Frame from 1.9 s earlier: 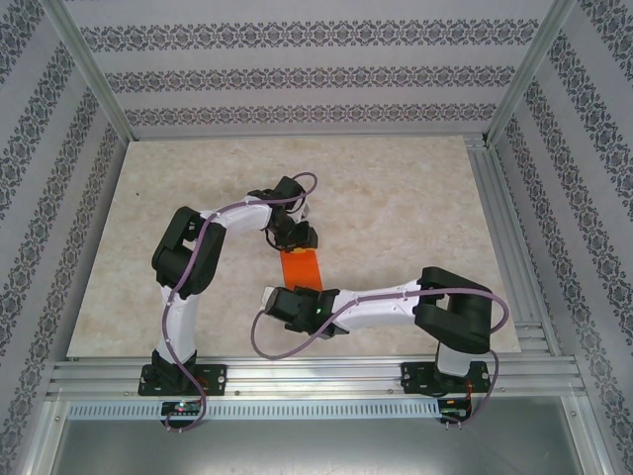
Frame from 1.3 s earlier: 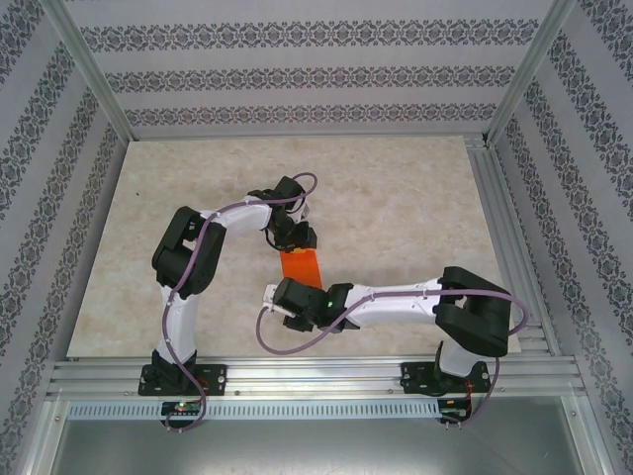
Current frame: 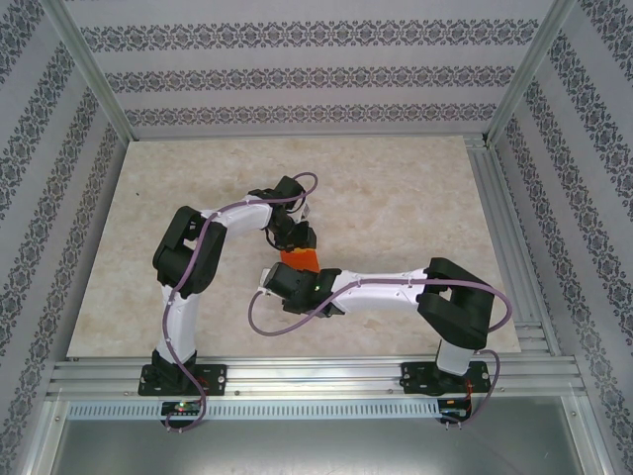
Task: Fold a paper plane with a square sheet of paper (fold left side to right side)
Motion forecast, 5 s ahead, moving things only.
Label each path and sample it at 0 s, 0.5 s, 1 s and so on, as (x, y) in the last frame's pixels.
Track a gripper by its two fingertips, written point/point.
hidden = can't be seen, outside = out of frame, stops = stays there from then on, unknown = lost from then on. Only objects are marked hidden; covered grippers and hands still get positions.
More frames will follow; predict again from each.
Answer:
robot's right gripper: (292, 294)/(296, 281) (293, 297)/(293, 297) (297, 296)/(297, 296) (300, 295)/(300, 295) (300, 297)/(300, 297) (296, 301)/(296, 301) (301, 298)/(301, 298) (305, 294)/(305, 294) (301, 302)/(307, 294) (302, 314)/(311, 295) (309, 306)/(314, 293)

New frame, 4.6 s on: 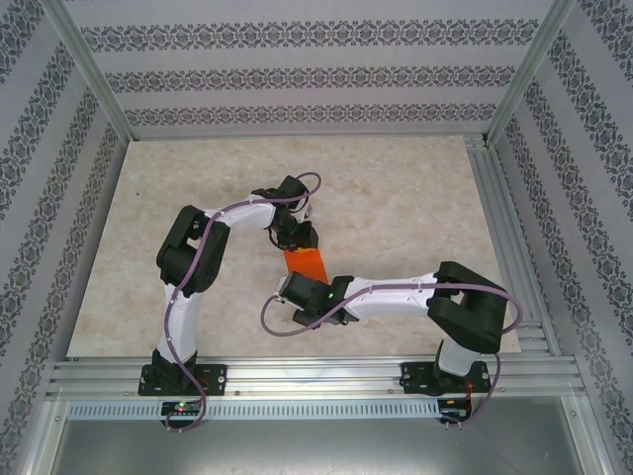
robot's right gripper: (302, 314)/(311, 295) (309, 305)/(314, 293) (313, 300)/(313, 300) (311, 302)/(314, 297) (308, 299)/(310, 295) (309, 287)/(309, 287) (314, 281)/(314, 281) (317, 284)/(317, 284) (316, 279)/(316, 279) stops

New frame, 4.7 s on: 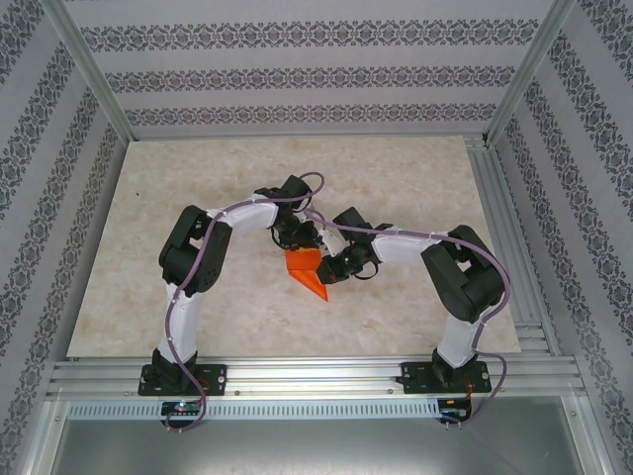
robot's left gripper: (309, 250)/(315, 249) (309, 250)/(315, 249) (309, 250)/(315, 249) (304, 249)/(315, 247) (290, 238)/(301, 235) (301, 270)/(308, 268) (301, 271)/(308, 269) stops
robot's right gripper: (318, 281)/(318, 281) (320, 280)/(320, 280) (320, 281)/(320, 281) (320, 281)/(320, 281) (320, 281)/(320, 281) (320, 281)/(320, 281) (319, 281)/(319, 281) (319, 281)/(319, 281) (317, 274)/(322, 274) (317, 291)/(321, 291) (313, 295)/(317, 295)

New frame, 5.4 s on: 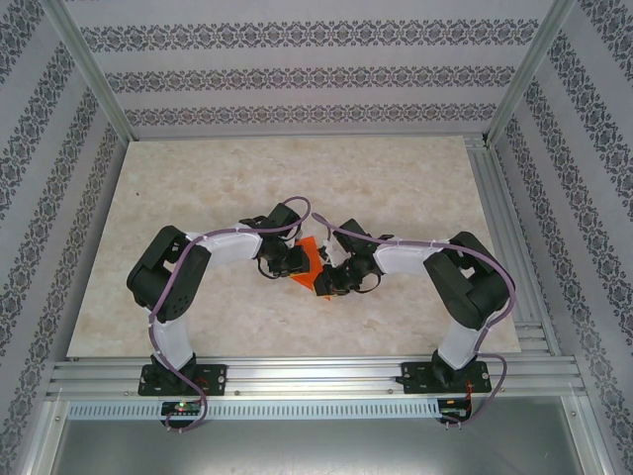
robot's left gripper: (300, 274)/(306, 272) (300, 274)/(306, 272) (300, 273)/(306, 272) (300, 273)/(307, 272) (306, 267)/(314, 265) (313, 287)/(317, 286) (317, 287)/(320, 286) (315, 288)/(318, 287) (302, 278)/(305, 276) (280, 265)/(284, 263) (262, 255)/(275, 248)
robot's right gripper: (315, 295)/(318, 295) (318, 295)/(321, 295) (319, 293)/(323, 293) (323, 295)/(326, 295) (324, 295)/(327, 295) (325, 295)/(326, 296) (325, 295)/(326, 296) (325, 295)/(326, 296) (323, 295)/(324, 295) (323, 295)/(324, 295) (326, 279)/(334, 280)

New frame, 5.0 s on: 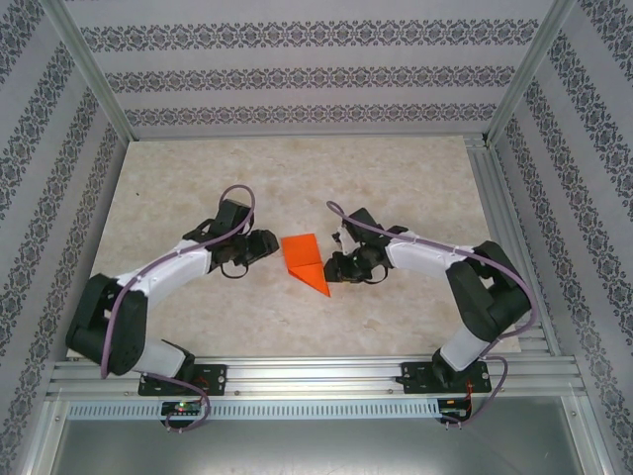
robot's left gripper: (262, 254)/(275, 248) (277, 276)/(291, 267) (287, 273)/(300, 265) (296, 268)/(300, 265) (296, 268)/(298, 267) (297, 264)/(300, 263) (298, 262)/(301, 261) (285, 263)/(299, 255) (269, 246)/(284, 234) (282, 266)/(292, 257) (295, 265)/(304, 257)
robot's right gripper: (326, 280)/(334, 281) (318, 271)/(323, 271) (321, 269)/(327, 269) (322, 267)/(330, 267) (313, 285)/(324, 281) (311, 289)/(322, 283) (315, 287)/(321, 283) (316, 284)/(319, 282) stops

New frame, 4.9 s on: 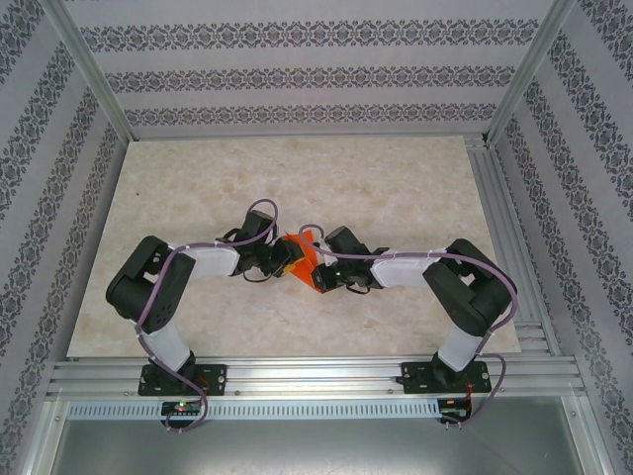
robot's right gripper: (314, 281)/(315, 281) (312, 282)/(317, 280) (325, 269)/(333, 269) (312, 277)/(321, 276) stops

